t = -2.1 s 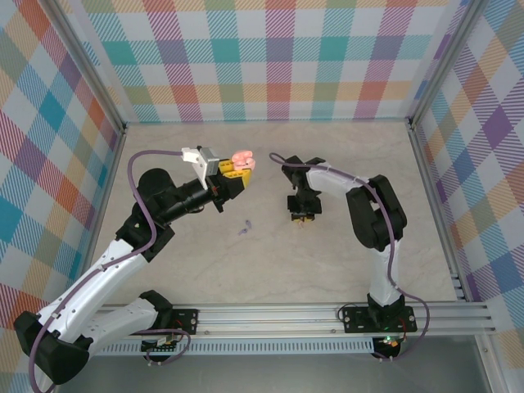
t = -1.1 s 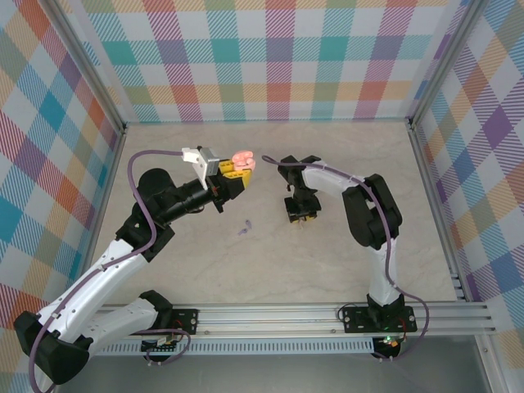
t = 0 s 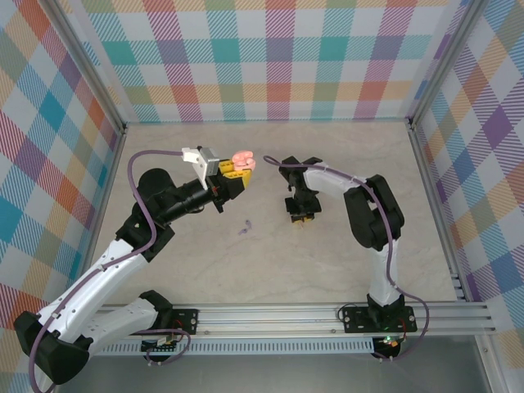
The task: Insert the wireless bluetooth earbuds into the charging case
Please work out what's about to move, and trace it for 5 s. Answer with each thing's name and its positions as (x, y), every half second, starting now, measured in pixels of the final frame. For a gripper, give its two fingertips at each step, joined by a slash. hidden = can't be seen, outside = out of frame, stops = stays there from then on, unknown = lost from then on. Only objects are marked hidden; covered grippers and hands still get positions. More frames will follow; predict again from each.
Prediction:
pink charging case: (243, 160) (245, 160) (244, 167) (254, 170) (263, 172) stops
pink earbud: (302, 224) (305, 215) (290, 192) (288, 178) (286, 167) (280, 168) (274, 169) (269, 170) (269, 172) (269, 173) hidden
robot's left gripper: (246, 167)/(250, 172) (246, 167)/(250, 171) (246, 173)/(251, 175) (256, 176)/(260, 178) (266, 178)/(269, 181) (272, 182)/(274, 186) stops
robot's right gripper: (299, 221)/(303, 221) (299, 214)/(304, 215) (290, 188)/(293, 189) (291, 170)/(294, 171) (286, 159)/(289, 159) (275, 159)/(278, 158) (267, 162)/(271, 160) (267, 163)/(270, 161) (266, 165)/(270, 163) (266, 168)/(270, 166) (265, 170)/(271, 166)

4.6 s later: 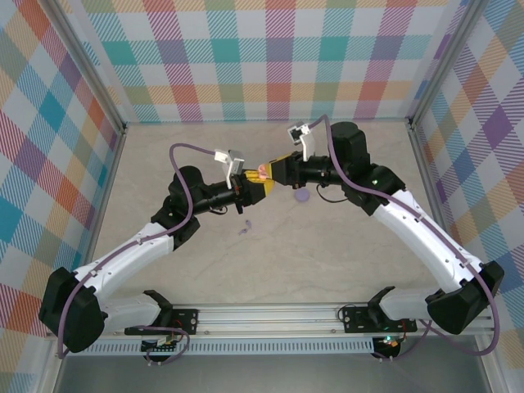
pink earbud: (269, 173) hidden hidden hidden (272, 179) (272, 180) hidden hidden hidden (274, 183) hidden
robot's left gripper: (271, 179)/(273, 182) (271, 179)/(273, 183) (271, 181)/(273, 185) (270, 182)/(272, 187) (270, 184)/(272, 189) stops
robot's right gripper: (266, 168)/(269, 166) (265, 170)/(271, 166) (267, 173)/(274, 168) (269, 172)/(277, 167) (272, 170)/(277, 167) (267, 174)/(273, 170) (263, 178)/(268, 175) (262, 179)/(270, 173) (281, 163)/(293, 158) (287, 168)/(292, 167) (274, 173)/(277, 172)

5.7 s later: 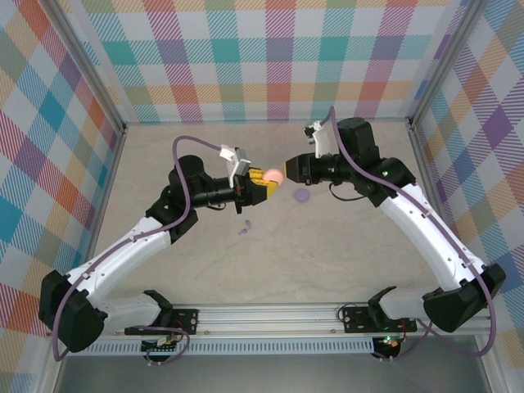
pink charging case: (273, 178) (272, 169) (272, 167) (274, 174) (276, 181) (277, 186) stops
purple charging case: (302, 195) (302, 195) (302, 195) (302, 195) (302, 195) (302, 195) (302, 195) (302, 195) (301, 197) (300, 207) (300, 208)
robot's left gripper: (274, 180)/(276, 185) (277, 171)/(282, 173) (269, 173)/(274, 172) (272, 181)/(277, 179) (270, 189)/(277, 187) (261, 188)/(274, 185) (248, 185)/(262, 183) (245, 195)/(260, 193) (245, 195)/(259, 193) (245, 197)/(259, 195) (258, 200)/(270, 196)
robot's right gripper: (283, 168)/(289, 167) (309, 171)/(318, 171) (312, 180)/(321, 180) (310, 184)/(319, 184) (307, 186)/(317, 185) (310, 184)/(321, 184) (307, 184)/(318, 185) (301, 182)/(311, 183) (297, 190)/(305, 190) (286, 203)/(294, 201) (296, 185)/(305, 186)

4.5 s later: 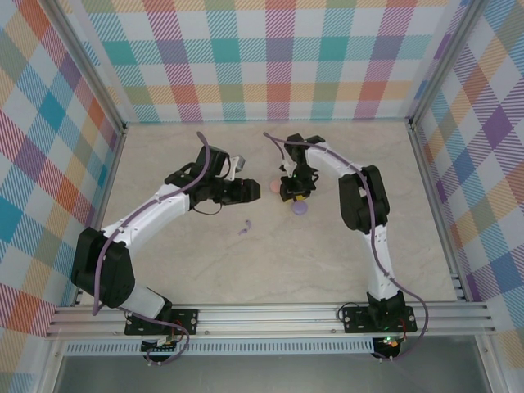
purple charging case: (300, 207) (300, 208) (300, 209) (300, 210) (300, 210) (299, 210) (301, 210) (301, 210) (301, 203) (294, 183) (295, 179)
robot's left gripper: (245, 196)/(259, 194) (257, 199)/(269, 195) (278, 207)/(289, 203) (284, 210)/(294, 207) (289, 210)/(296, 207) (293, 210)/(300, 206) (295, 210)/(301, 207) (297, 210)/(301, 207) (295, 208)/(298, 206) (286, 175)/(289, 174) (290, 179)/(293, 180)
robot's right gripper: (286, 202)/(294, 201) (294, 185)/(304, 186) (306, 208)/(313, 211) (305, 205)/(309, 207) (305, 206)/(308, 208) (305, 208)/(307, 209) (305, 208)/(308, 209) (305, 207)/(308, 209) (313, 190)/(319, 195) (313, 177)/(318, 182) (309, 176)/(312, 179)

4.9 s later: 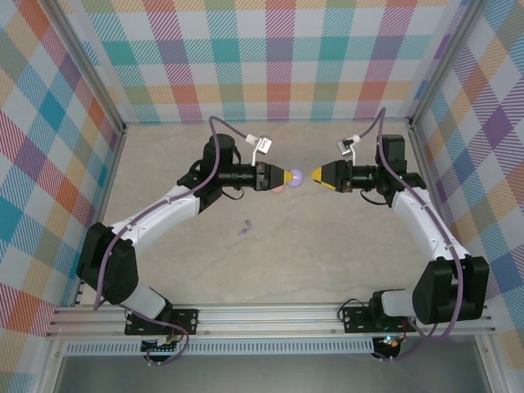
purple charging case: (294, 178) (298, 182) (299, 182) (298, 181) (296, 182) (295, 183) (289, 185) (288, 183) (288, 183) (280, 183) (263, 176)
robot's left gripper: (289, 177)/(292, 177) (292, 180)/(294, 181) (295, 181)/(297, 182) (295, 182)/(298, 185) (295, 185)/(298, 187) (295, 187)/(296, 188) (290, 188)/(292, 193) (288, 184)/(290, 189) (289, 187)/(290, 192) (281, 189)/(283, 194) (262, 180)/(265, 185)
robot's right gripper: (311, 176)/(314, 179) (305, 178)/(307, 179) (300, 182)/(301, 182) (300, 179)/(300, 179) (298, 181)/(298, 181) (297, 183)/(298, 182) (296, 182)/(302, 180) (293, 185)/(300, 181) (298, 177)/(309, 173) (310, 168)/(325, 167) (283, 202)/(295, 203)

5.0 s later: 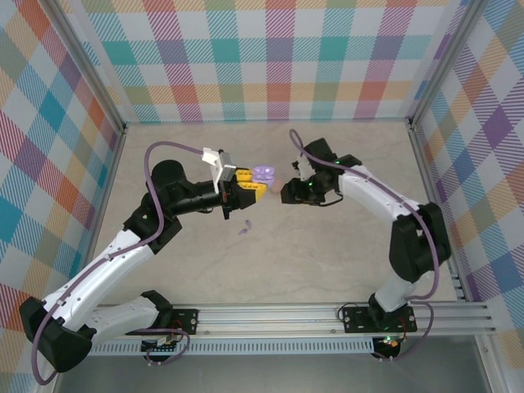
purple earbud: (248, 223) (248, 223) (248, 223) (250, 225) (253, 225) (263, 224) (285, 222) (285, 223) hidden hidden hidden
robot's right gripper: (283, 201)/(296, 202) (256, 217)/(266, 217) (245, 220)/(255, 219) (246, 223)/(254, 222) (249, 224)/(255, 223) (266, 221)/(270, 220) (280, 221)/(287, 219) (282, 221)/(286, 220) (294, 209)/(297, 209) (301, 178)/(304, 178) (302, 163)/(304, 162)

